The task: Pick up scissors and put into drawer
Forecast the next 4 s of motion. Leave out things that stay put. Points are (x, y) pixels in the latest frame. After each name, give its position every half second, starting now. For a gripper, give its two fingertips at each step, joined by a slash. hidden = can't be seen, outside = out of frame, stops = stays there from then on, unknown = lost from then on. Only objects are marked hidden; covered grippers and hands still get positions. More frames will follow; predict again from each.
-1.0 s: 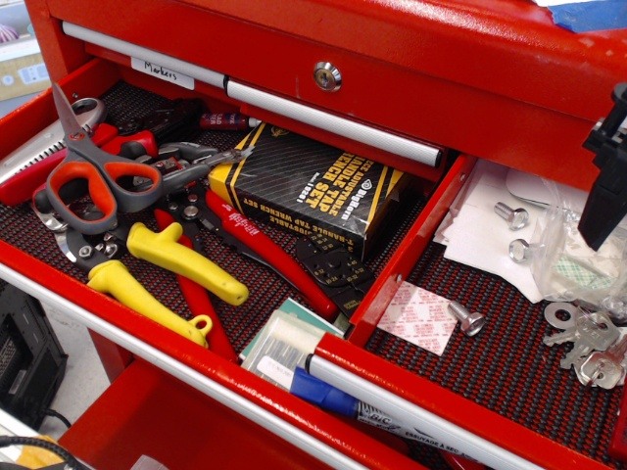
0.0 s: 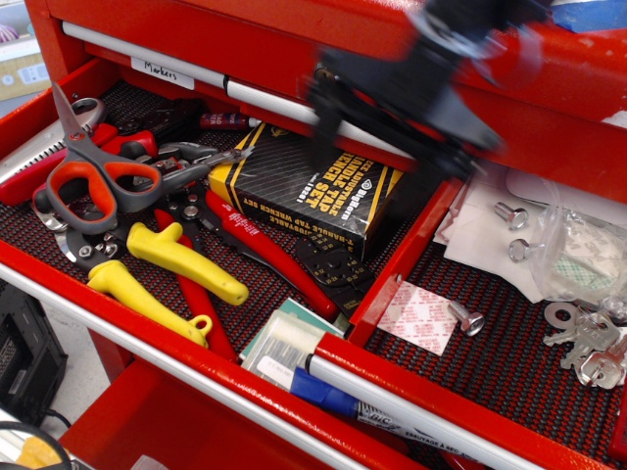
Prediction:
orange and gray scissors: (95, 176) (95, 176) (100, 177) (114, 178) (127, 179) (185, 188) (418, 230) (530, 315) (532, 341)
black gripper: (317, 169)/(397, 215) (167, 141)/(247, 160) (83, 126)/(158, 130) (99, 132)/(163, 136) (115, 138)/(167, 143) (164, 151)/(205, 154) (343, 188)/(379, 188) (474, 234)/(521, 224) (489, 254)/(558, 232)

